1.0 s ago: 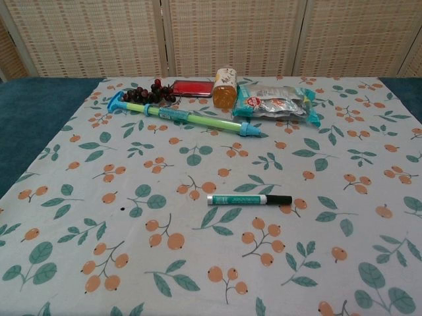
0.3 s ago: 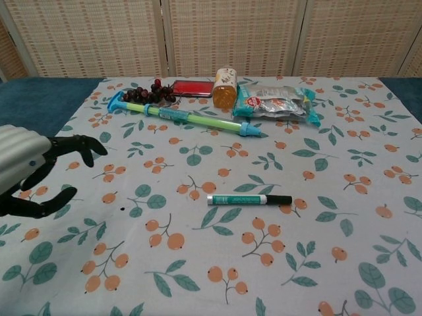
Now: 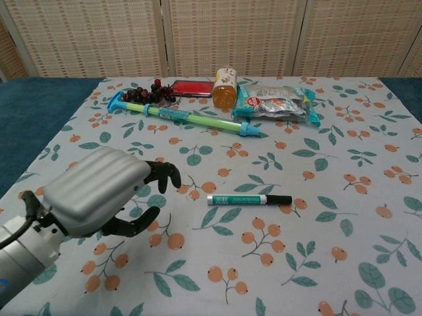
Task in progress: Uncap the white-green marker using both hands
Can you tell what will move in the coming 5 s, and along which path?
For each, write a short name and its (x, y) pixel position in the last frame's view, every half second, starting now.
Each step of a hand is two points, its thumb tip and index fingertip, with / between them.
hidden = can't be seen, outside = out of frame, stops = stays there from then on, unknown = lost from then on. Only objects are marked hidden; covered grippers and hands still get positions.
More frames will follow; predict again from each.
white-green marker: (241, 199) (241, 199) (241, 199) (240, 201) (242, 199) (225, 182) (208, 175) (205, 179) (211, 182) (213, 183) (215, 182)
black marker cap: (279, 200) (279, 200) (279, 200) (279, 200) (281, 200) (267, 181) (252, 173) (249, 179) (255, 183) (257, 184) (258, 186)
left robot hand: (156, 209)/(178, 185) (207, 203)/(226, 181) (224, 208)/(240, 192) (224, 208)/(239, 193) (224, 206)/(238, 191) (207, 190)/(219, 175) (190, 185)/(201, 170) (186, 188)/(197, 174) (190, 192)/(202, 176) (192, 191)/(204, 176) (193, 189)/(205, 175)
right robot hand: outside outside outside outside outside (361, 177)/(344, 148) (305, 183)/(291, 158) (257, 188)/(248, 169) (251, 189)/(243, 173) (251, 190)/(246, 176) (253, 192)/(249, 178)

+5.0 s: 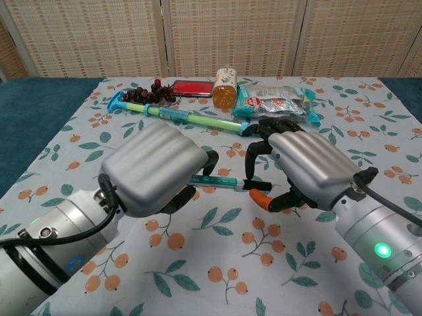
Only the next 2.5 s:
white-green marker: (215, 182) (207, 176) (166, 175) (146, 191) stops
black marker cap: (258, 186) (258, 182) (288, 175) (277, 199) (275, 195) (275, 195)
left robot hand: (193, 189)/(205, 175) (189, 183)/(202, 169) (147, 182)/(159, 169) (129, 199)/(150, 180) (131, 187)/(164, 136) outside
right robot hand: (253, 192)/(249, 178) (254, 188)/(251, 176) (285, 182)/(280, 170) (279, 204)/(269, 186) (288, 192)/(266, 144) outside

